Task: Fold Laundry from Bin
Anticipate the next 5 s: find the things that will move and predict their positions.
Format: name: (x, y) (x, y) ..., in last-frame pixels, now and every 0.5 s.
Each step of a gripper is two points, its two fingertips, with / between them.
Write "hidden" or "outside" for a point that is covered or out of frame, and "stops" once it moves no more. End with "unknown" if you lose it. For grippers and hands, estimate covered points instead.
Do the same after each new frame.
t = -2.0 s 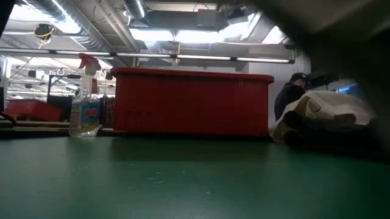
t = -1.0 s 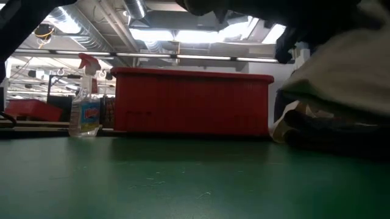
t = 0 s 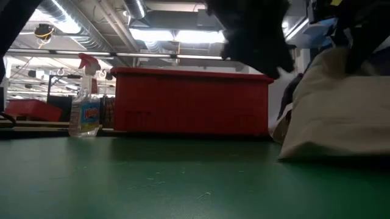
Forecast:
khaki pants: (341, 111) (341, 103) (342, 100) (342, 103) (341, 104) (338, 106) (336, 106) (336, 106) (336, 106) (336, 106) (334, 110)
left gripper: (277, 78)/(292, 71) (250, 112)/(266, 108) (292, 79)/(321, 64) outside outside outside outside outside outside (305, 38)/(346, 2) (299, 58)/(334, 33)
right gripper: (347, 73)/(353, 71) (360, 37)/(367, 32) outside outside outside outside outside outside outside outside outside

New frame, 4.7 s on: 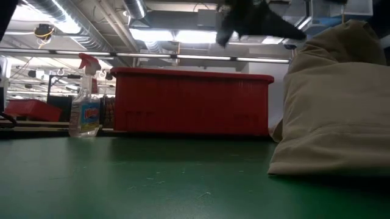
khaki pants: (336, 106) (332, 113) (327, 117) (322, 120) (322, 119) (312, 117) (299, 122) (302, 124) (305, 124) (307, 122) (308, 122)
left gripper: (305, 38)/(346, 2) (295, 72)/(325, 54) (293, 82)/(317, 72) (299, 86)/(316, 77) (307, 89)/(315, 81) (290, 77)/(297, 72) (264, 72)/(272, 68) (276, 57)/(284, 52) (285, 47)/(293, 42) (288, 45)/(296, 40) (291, 43)/(298, 38)
right gripper: outside outside outside outside outside outside outside outside (328, 26)/(332, 50) (329, 42)/(341, 52) (333, 49)/(344, 53)

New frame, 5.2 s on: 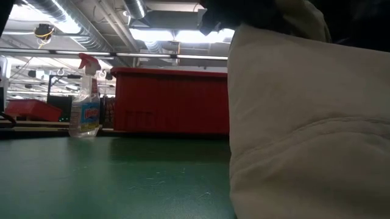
khaki pants: (308, 122) (312, 113) (326, 101) (345, 89) (346, 86) (338, 97) (330, 113) (330, 114) (336, 117) (340, 117) (340, 119)
folded black pants: hidden hidden hidden (331, 138) (331, 138) (331, 140) (331, 144) (331, 144) (336, 144) (339, 145) (339, 145)
left gripper: (291, 43)/(299, 38) outside outside outside (323, 25)/(330, 20) (288, 54)/(297, 49) (239, 62)/(250, 56) (175, 78)/(182, 68) (168, 77)/(176, 62) (175, 53)/(184, 34) (174, 40)/(182, 23)
right gripper: (335, 50)/(344, 52) outside outside outside outside (354, 73)/(363, 72) (338, 85)/(349, 84) (271, 71)/(282, 71) (271, 100)/(281, 102) (283, 95)/(290, 97) (283, 95)/(290, 96)

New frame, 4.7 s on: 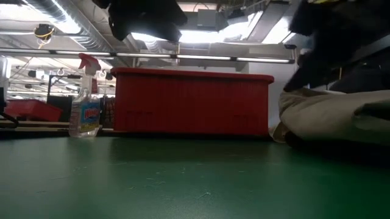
left gripper: (177, 41)/(186, 21) (172, 40)/(180, 23) (167, 38)/(173, 25) (165, 41)/(170, 33) (159, 56)/(163, 53) (145, 72)/(149, 69) (141, 74)/(146, 70) (137, 70)/(141, 67) (141, 58)/(145, 56) (144, 53)/(149, 50) (145, 69)/(152, 66)
right gripper: (284, 90)/(290, 91) (283, 98)/(290, 99) (282, 105)/(289, 106) (267, 86)/(275, 89) (237, 46)/(246, 52) (215, 48)/(224, 52) (198, 75)/(207, 76) (200, 88)/(211, 90) (193, 88)/(204, 90) (188, 88)/(199, 90) (188, 87)/(198, 89)

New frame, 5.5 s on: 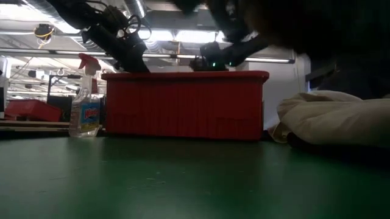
dark blue jeans: hidden hidden hidden hidden (183, 82) (197, 56) (204, 49) (205, 47) (222, 72) (258, 96) (245, 99)
left gripper: (146, 85)/(155, 83) (147, 85)/(155, 83) (147, 85)/(156, 83) (148, 85)/(157, 83) (148, 85)/(157, 83) (147, 79)/(155, 77) (142, 49)/(148, 45) (131, 17)/(137, 13) outside (135, 17)/(142, 15) outside
right gripper: (188, 86)/(197, 88) (188, 88)/(197, 90) (189, 90)/(197, 91) (189, 91)/(197, 92) (184, 57)/(189, 59) (189, 6)/(196, 7) outside outside outside outside (189, 26)/(196, 28)

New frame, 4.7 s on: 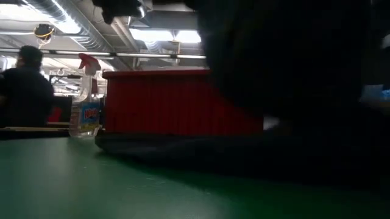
khaki pants: (338, 120) (339, 125) (340, 128) stops
dark blue jeans: (274, 100) (225, 97) (215, 117) (213, 122) (204, 122) (165, 124) (155, 122) (144, 120) (138, 120) stops
left gripper: (135, 17)/(142, 15) outside (122, 21)/(129, 18) (123, 30)/(130, 27) (116, 71)/(123, 66) (66, 88)/(75, 82) (44, 72)/(53, 66) (22, 55)/(31, 49) (18, 42)/(30, 31) (39, 47)/(54, 31) (52, 61)/(64, 52)
right gripper: outside (189, 26)/(196, 28) (166, 48)/(174, 54) (191, 15)/(207, 25) (246, 39)/(252, 40) outside outside outside (273, 78)/(281, 89) (235, 49)/(244, 69) (198, 100)/(210, 113)

